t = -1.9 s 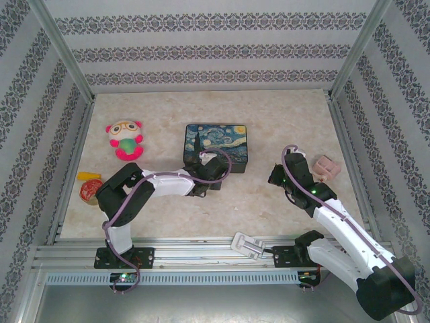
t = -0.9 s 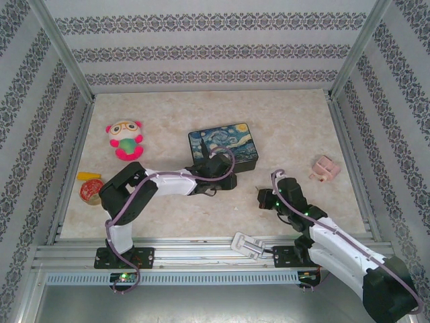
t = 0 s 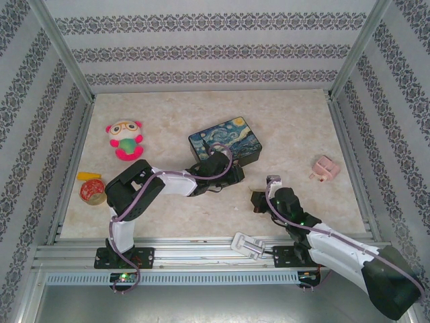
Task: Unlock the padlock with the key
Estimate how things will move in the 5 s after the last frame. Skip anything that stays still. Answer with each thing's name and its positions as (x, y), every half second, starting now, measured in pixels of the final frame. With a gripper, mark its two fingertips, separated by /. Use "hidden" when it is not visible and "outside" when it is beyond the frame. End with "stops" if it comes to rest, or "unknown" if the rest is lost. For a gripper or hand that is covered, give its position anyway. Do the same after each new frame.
small metal key: (251, 190) (246, 189) (244, 184) (244, 182) (244, 182) (244, 181) (245, 181) (245, 180) (245, 178) (245, 176) (246, 174)
robot's left gripper: (238, 176)/(243, 174) (239, 175)/(243, 174) (239, 175)/(243, 173) (240, 174)/(243, 173) (240, 174)/(243, 173) (240, 173)/(244, 172) (241, 172)/(244, 171) (241, 172)/(245, 170) (241, 171)/(245, 169) (242, 170)/(245, 168) (242, 166)/(244, 165)
robot's right gripper: (252, 193)/(252, 193) (247, 192)/(247, 192) (244, 188)/(245, 188) (244, 186)/(244, 186) (244, 186)/(244, 186) (245, 185)/(245, 185) (246, 183)/(246, 183) (246, 182)/(246, 182) (245, 181)/(245, 181) (246, 179)/(246, 179) (246, 175)/(246, 175)

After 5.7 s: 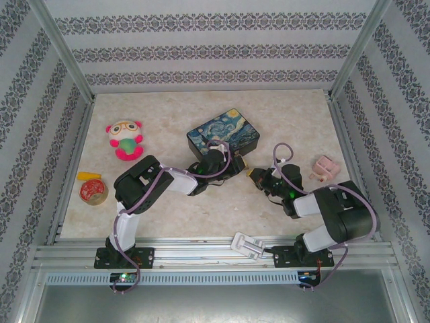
Starry Night painted box: (223, 139) (222, 138) (220, 137) (220, 137) (222, 138) (225, 140) (227, 141) (229, 142) stops
small metal key: (247, 171) (246, 169) (244, 168) (243, 168) (243, 172) (243, 175) (243, 177) stops
robot's left gripper: (244, 165)/(245, 164) (242, 164)/(243, 163) (241, 163)/(243, 162) (240, 162)/(241, 162) (240, 168)/(241, 167) (240, 170)/(241, 169) (241, 173)/(242, 173) stops
robot's right gripper: (248, 172)/(248, 172) (246, 170)/(246, 170) (245, 167)/(245, 168) (244, 165)/(244, 167) (252, 163)/(253, 168) (259, 163)/(263, 170) (262, 184)/(268, 186) (250, 186)/(253, 186) (247, 186)/(249, 186) (244, 186)/(246, 185) (246, 181)/(247, 181)

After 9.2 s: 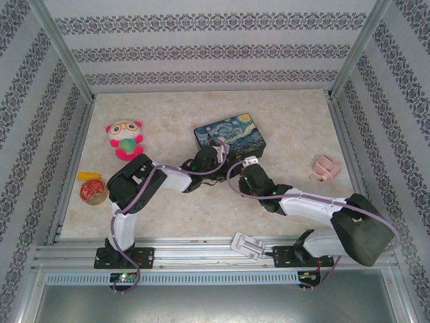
small brass padlock: (240, 166) (241, 166) (242, 166) (245, 166) (253, 159) (253, 159) (254, 159) (253, 159) (253, 158) (252, 158) (248, 160)
small metal key: hidden hidden (243, 175) (247, 174) (253, 168) (253, 168) (255, 168) (255, 169) (255, 170) (255, 172) hidden
robot's left gripper: (243, 171)/(244, 170) (243, 170)/(244, 170) (243, 170)/(244, 170) (243, 173)/(247, 171) (237, 177)/(245, 173) (223, 158)/(239, 158) (209, 155)/(231, 160) (205, 152)/(227, 158) (202, 149)/(224, 155) (214, 135)/(236, 142) (205, 144)/(226, 153)
robot's right gripper: (245, 177)/(246, 177) (244, 177)/(245, 177) (243, 178)/(244, 178) (247, 176)/(248, 176) (251, 174)/(251, 174) (252, 175)/(252, 175) (254, 174)/(255, 175) (257, 175)/(261, 177) (259, 171)/(265, 173) (257, 166)/(268, 169) (249, 171)/(262, 172)

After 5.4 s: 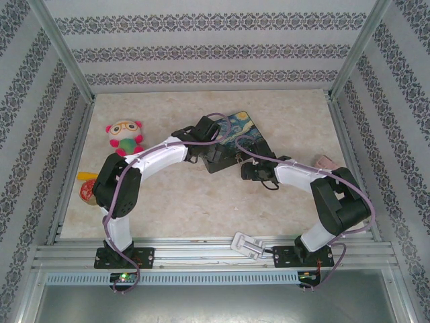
robot's left gripper: (196, 145)/(217, 153) (190, 143)/(213, 145) (188, 136)/(211, 135) (193, 137)/(216, 137) (192, 140)/(214, 142) (191, 141)/(214, 143) (193, 142)/(215, 144) (193, 144)/(216, 145) (193, 144)/(216, 145) (193, 144)/(216, 146) (198, 145)/(221, 148)
robot's right gripper: (245, 173)/(257, 173) (243, 168)/(255, 167) (241, 168)/(252, 166) (243, 172)/(251, 170) (243, 172)/(249, 171) (243, 172)/(248, 172) (244, 174)/(249, 174) (243, 174)/(248, 175) (243, 173)/(248, 174) (243, 172)/(247, 174) (243, 169)/(247, 171)

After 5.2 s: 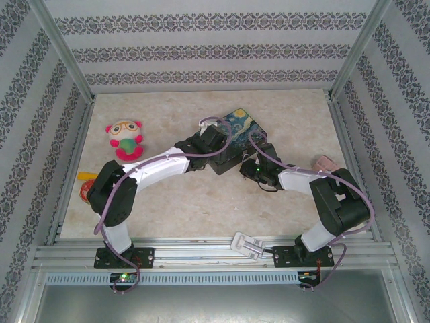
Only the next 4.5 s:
small brass padlock: (246, 162) (247, 161) (248, 161) (249, 159) (250, 156) (251, 154) (253, 152) (254, 151) (255, 150) (259, 143)
small metal key: (245, 177) (245, 176) (246, 176) (246, 174) (246, 171) (247, 168) (248, 166) (249, 164) (250, 164) (254, 156)
robot's left gripper: (198, 145)/(222, 148) (197, 149)/(220, 153) (197, 149)/(220, 153) (197, 149)/(220, 153) (197, 149)/(220, 153) (197, 149)/(220, 152) (198, 149)/(221, 153) (198, 149)/(221, 153) (198, 149)/(221, 153) (195, 153)/(218, 157)
robot's right gripper: (243, 169)/(247, 171) (245, 169)/(249, 171) (245, 168)/(249, 170) (245, 166)/(249, 169) (246, 163)/(249, 165) (247, 159)/(250, 162) (249, 159)/(252, 162) (250, 157)/(253, 160) (250, 156)/(254, 159) (254, 147)/(258, 151)

